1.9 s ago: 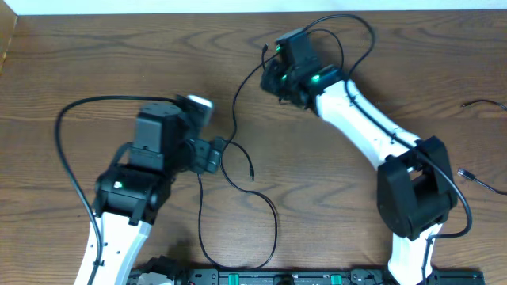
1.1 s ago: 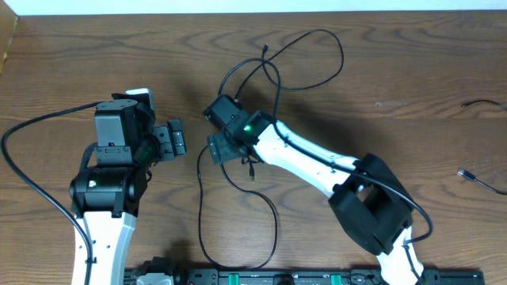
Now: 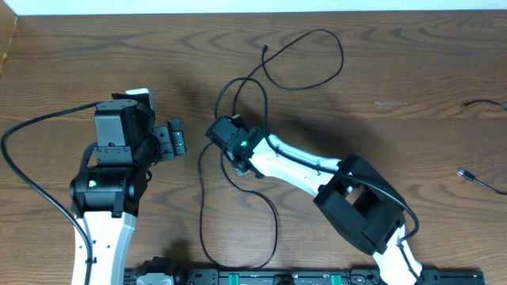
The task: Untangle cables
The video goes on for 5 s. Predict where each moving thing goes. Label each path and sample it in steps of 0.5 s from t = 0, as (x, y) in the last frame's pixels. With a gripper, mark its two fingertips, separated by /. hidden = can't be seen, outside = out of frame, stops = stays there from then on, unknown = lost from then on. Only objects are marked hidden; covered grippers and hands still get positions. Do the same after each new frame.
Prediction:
long black cable: (259, 149) (280, 114) (294, 92) (292, 100) (290, 100) (290, 100) (290, 95) (287, 74) (282, 60) stops
robot's right gripper: (252, 151)/(252, 151) (338, 59)/(338, 59) outside (281, 50)/(315, 33) (282, 117)/(312, 97) (281, 145)/(295, 126) (297, 131)/(297, 131) (300, 49)/(300, 49) (260, 73)/(260, 72) (271, 84)/(281, 51) (289, 72)/(319, 51)

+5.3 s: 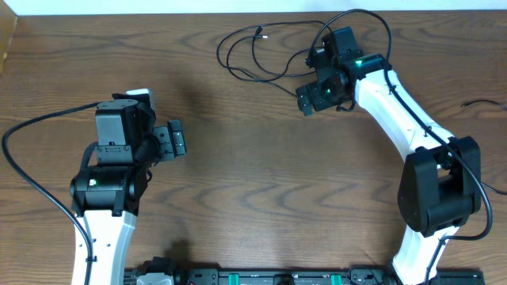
robot's right gripper: (300, 104)/(333, 92) (289, 110)/(321, 100) (317, 118)/(354, 120) (358, 126)/(397, 134) (405, 138)/(444, 126) (434, 149)/(461, 122) (477, 171)/(499, 140) (494, 181)/outside (502, 193)/outside (505, 207)/outside (505, 204)/outside

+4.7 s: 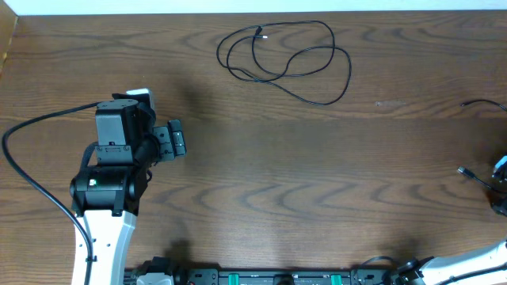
robot's right gripper: (500, 209)/outside (505, 203)/outside (503, 194)/outside (478, 196)/(498, 174) (474, 190)/(490, 171) (475, 165)/(504, 152) (474, 107)/outside (493, 139)/outside (505, 151)/outside outside outside

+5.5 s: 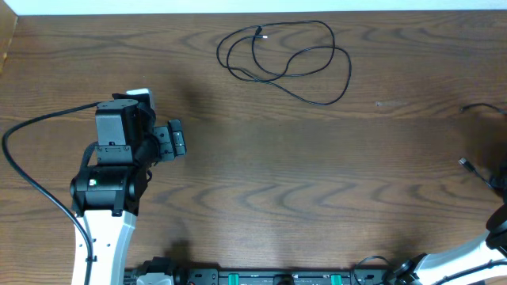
shorter black USB cable: (490, 144) (476, 152) (464, 140) (445, 104) (426, 82) (419, 76) stops
robot's right gripper: outside outside (505, 164)/(505, 164) (461, 115)/(461, 115) (451, 87)/(451, 87) (433, 65)/(453, 82) (408, 98)/(437, 121) (391, 122)/(418, 147) (376, 127)/(406, 149) (352, 127)/(388, 138) (352, 127)/(389, 138)

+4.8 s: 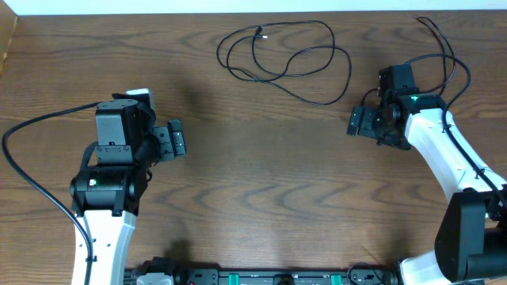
robot's left gripper: (135, 130)/(177, 126) (135, 130)/(177, 126) (135, 130)/(177, 126) (135, 130)/(177, 126) (135, 130)/(177, 126) (135, 130)/(177, 126) (135, 130)/(177, 126) (135, 130)/(177, 126) (126, 142)/(169, 136) (128, 168)/(166, 156) (133, 166)/(167, 155)

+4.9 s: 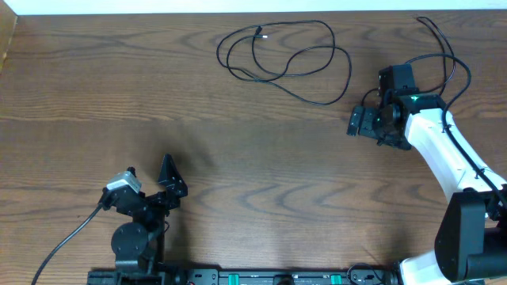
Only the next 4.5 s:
robot's left gripper: (133, 167)/(167, 156) (137, 162)/(170, 153) (140, 164)/(177, 157) (146, 162)/(183, 159) stops
robot's right gripper: (352, 127)/(389, 138) (352, 127)/(389, 138) (352, 127)/(389, 138) (352, 127)/(389, 138) (352, 127)/(389, 138) (352, 127)/(389, 138) (352, 127)/(389, 138) (354, 126)/(391, 137) (369, 102)/(406, 114) (372, 139)/(405, 146)

